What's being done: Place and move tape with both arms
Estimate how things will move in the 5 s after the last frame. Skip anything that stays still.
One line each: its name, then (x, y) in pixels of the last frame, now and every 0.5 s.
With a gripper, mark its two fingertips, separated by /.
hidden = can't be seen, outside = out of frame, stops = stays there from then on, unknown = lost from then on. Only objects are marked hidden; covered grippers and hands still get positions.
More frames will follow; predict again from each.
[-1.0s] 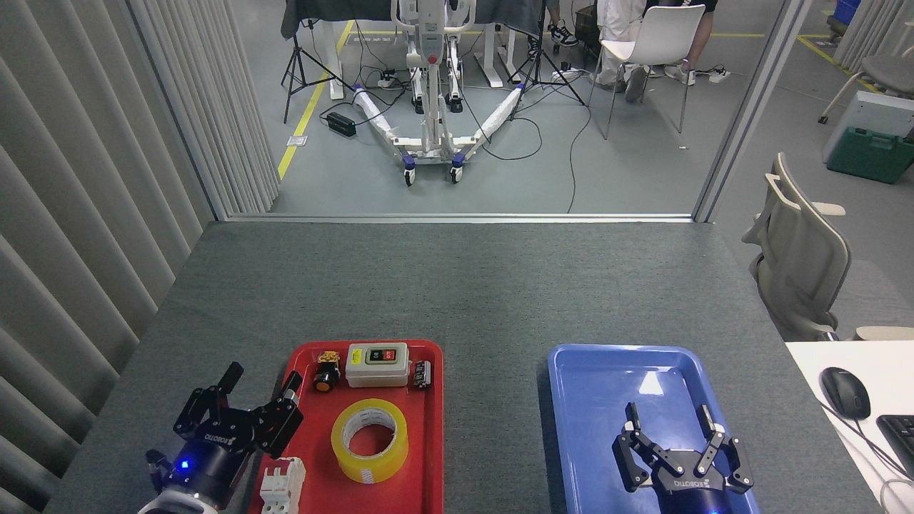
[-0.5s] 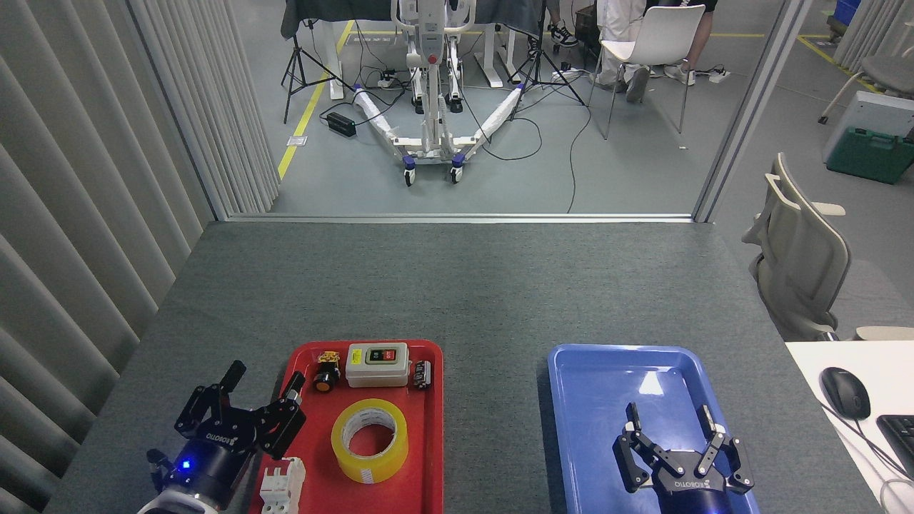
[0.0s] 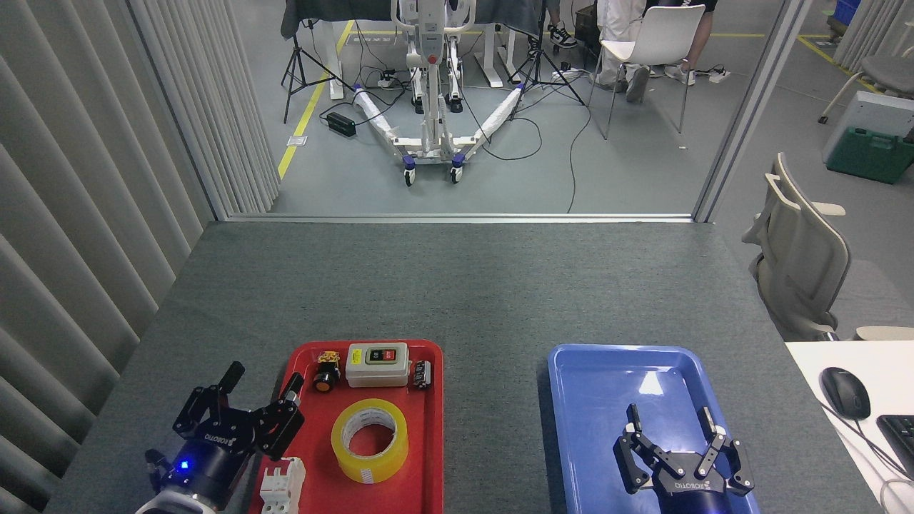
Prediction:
yellow tape roll: (370, 441) (370, 441) (370, 441) (370, 441) (369, 441) (370, 438) (397, 411) (456, 400) (553, 427) (595, 429) (698, 414)
robot's left gripper: (242, 362)/(297, 371) (293, 355)/(343, 377) (304, 400)/(357, 411) (306, 410)/(361, 415) (313, 423)/(361, 428) (332, 427)/(352, 431) (367, 404)/(367, 404) (453, 369)/(453, 369) (550, 415)/(550, 415) (547, 414)/(560, 422) (479, 384)/(492, 391)
robot's right gripper: (700, 409)/(633, 407) (700, 408)/(633, 407) (694, 409)/(627, 408) (694, 409)/(626, 409) (689, 406)/(622, 407) (685, 407)/(618, 409) (684, 408)/(616, 409) (636, 411)/(577, 437) (600, 429)/(556, 483) (566, 461)/(566, 461) (668, 421)/(668, 421)

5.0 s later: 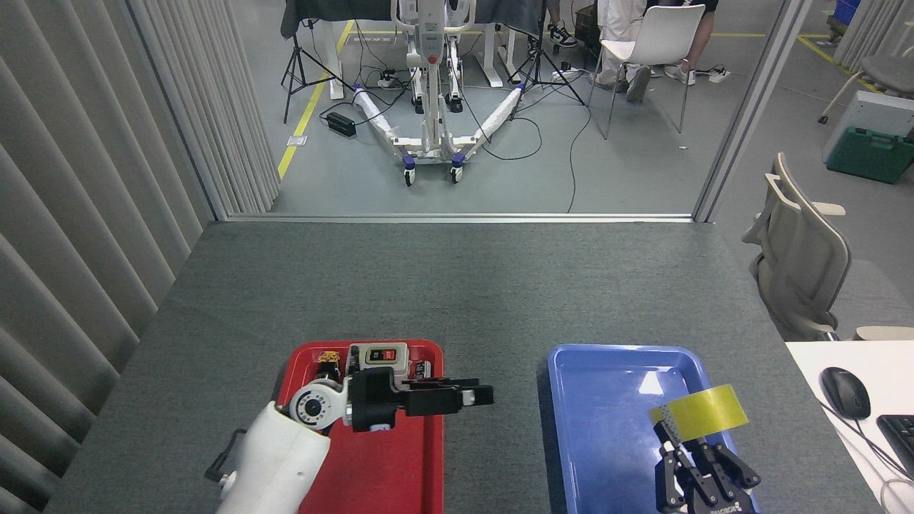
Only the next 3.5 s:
yellow tape roll: (698, 414) (661, 421) (660, 446) (649, 445) (646, 454) (643, 487) stops
robot's left gripper: (479, 384)/(492, 391) (309, 349)/(357, 366) (290, 377)/(344, 393) (297, 380)/(350, 395) (316, 375)/(368, 393) (319, 376)/(370, 395) (317, 368)/(369, 389) (299, 358)/(353, 377)
robot's right gripper: (668, 421)/(668, 421) (629, 425)/(629, 425) (632, 438)/(632, 438) (619, 436)/(619, 436) (646, 460)/(598, 429) (652, 494)/(598, 459) (700, 393)/(640, 388) (719, 402)/(650, 410)

